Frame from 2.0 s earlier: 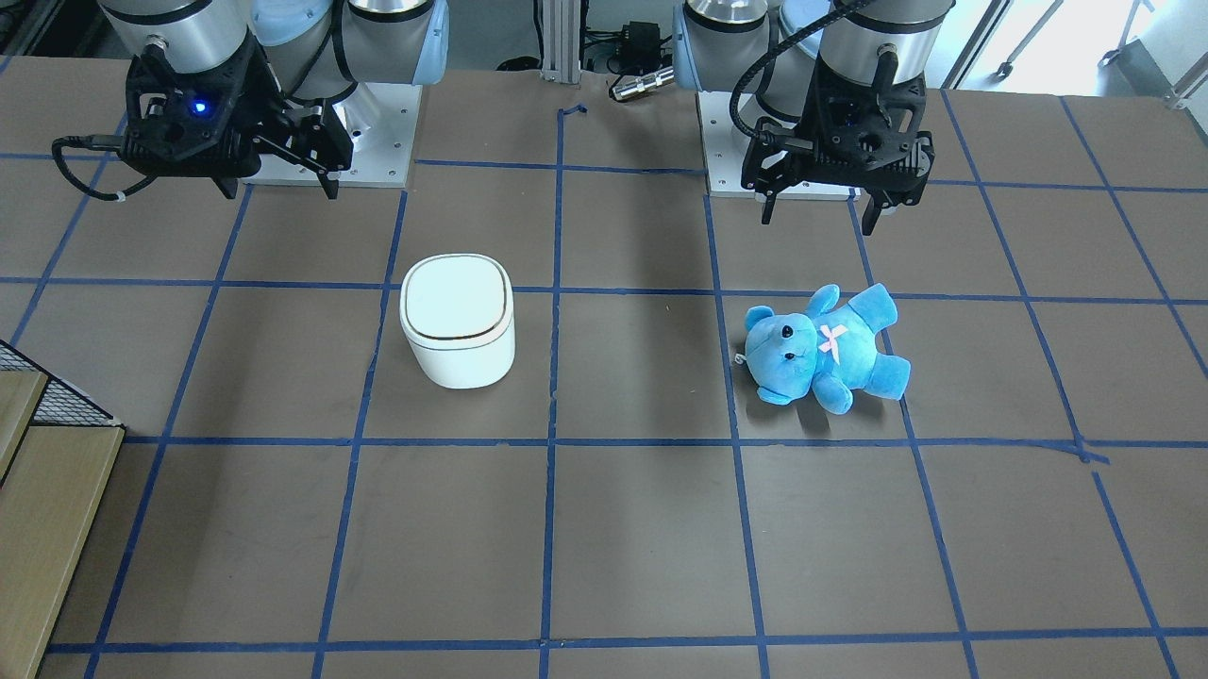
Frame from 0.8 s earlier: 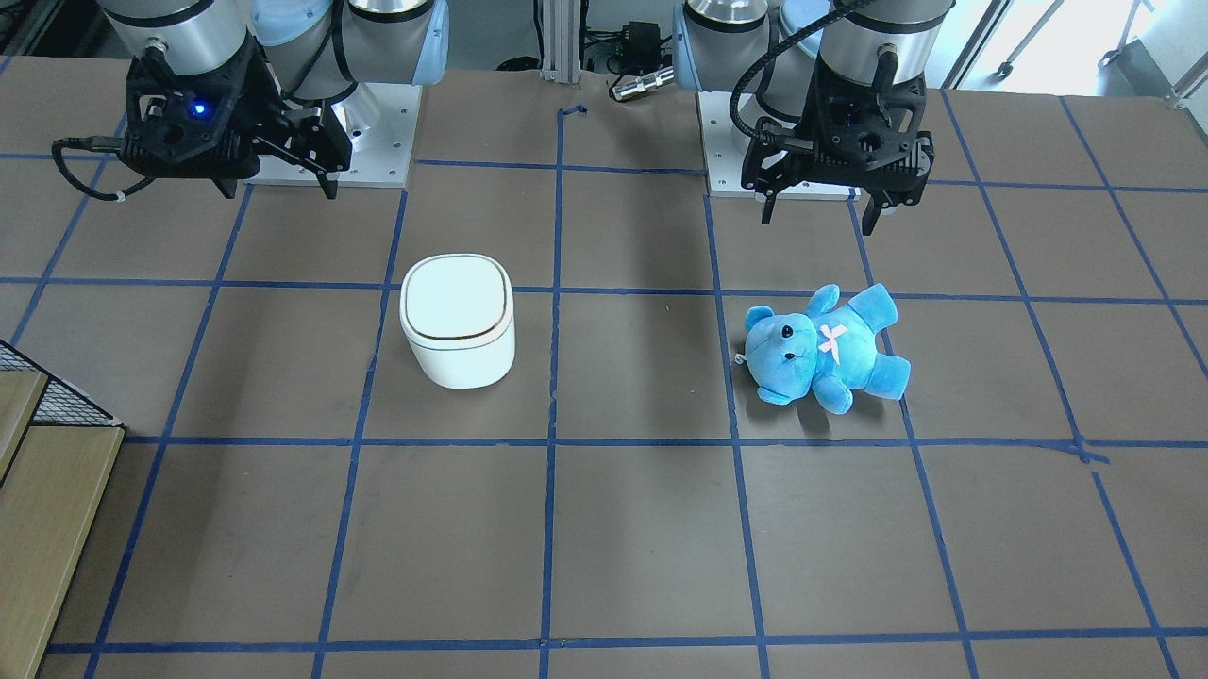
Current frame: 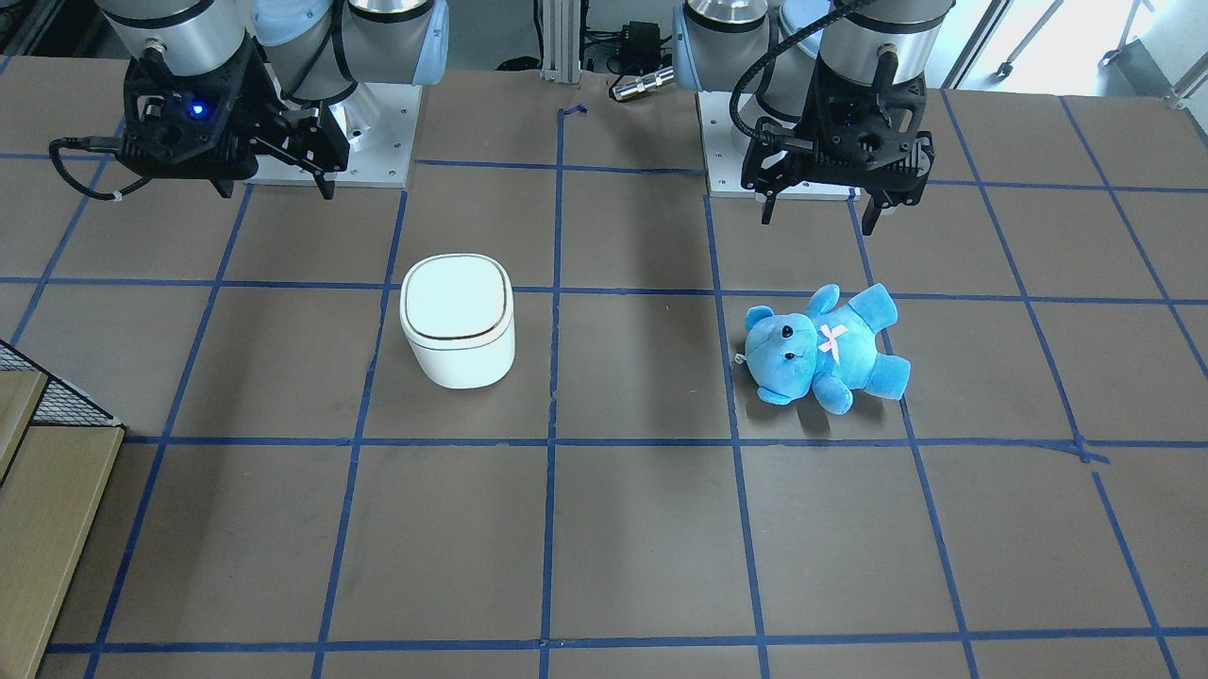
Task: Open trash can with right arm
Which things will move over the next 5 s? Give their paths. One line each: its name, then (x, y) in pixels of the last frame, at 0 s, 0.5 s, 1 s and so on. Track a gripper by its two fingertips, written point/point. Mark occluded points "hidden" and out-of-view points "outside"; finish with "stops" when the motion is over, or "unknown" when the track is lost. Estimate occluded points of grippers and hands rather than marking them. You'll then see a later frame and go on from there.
robot's right gripper: (326, 192)/(233, 189) (327, 192)/(235, 189) (328, 192)/(235, 189) (328, 192)/(236, 189) (331, 192)/(239, 189) (332, 194)/(241, 191) (320, 202)/(272, 201) (320, 213)/(319, 213) (352, 254)/(352, 254) (388, 282)/(388, 282) (400, 296)/(399, 296)

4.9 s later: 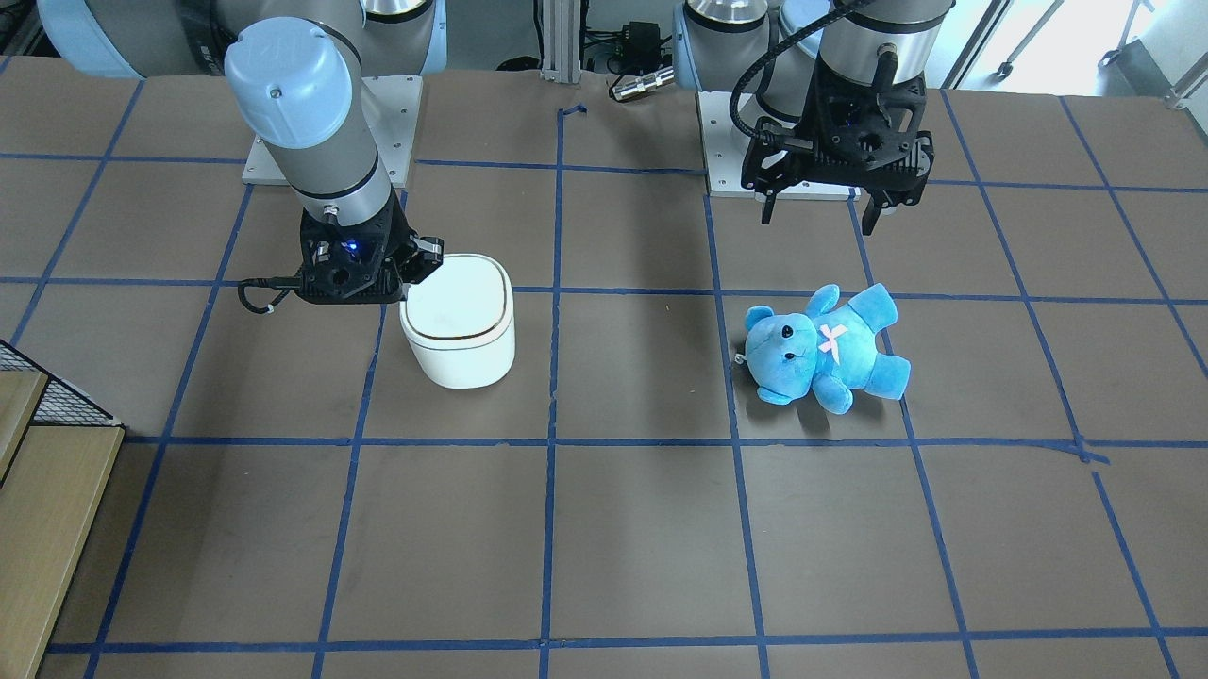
robot's right gripper: (398, 292)/(398, 292) (403, 304)/(403, 304) (405, 307)/(404, 307) (406, 308)/(406, 308) (411, 310)/(410, 310) (411, 309)/(411, 309) (408, 305)/(407, 305) (407, 290)/(358, 288) (377, 261)/(287, 253) (345, 229)/(254, 217) (345, 200)/(254, 188)

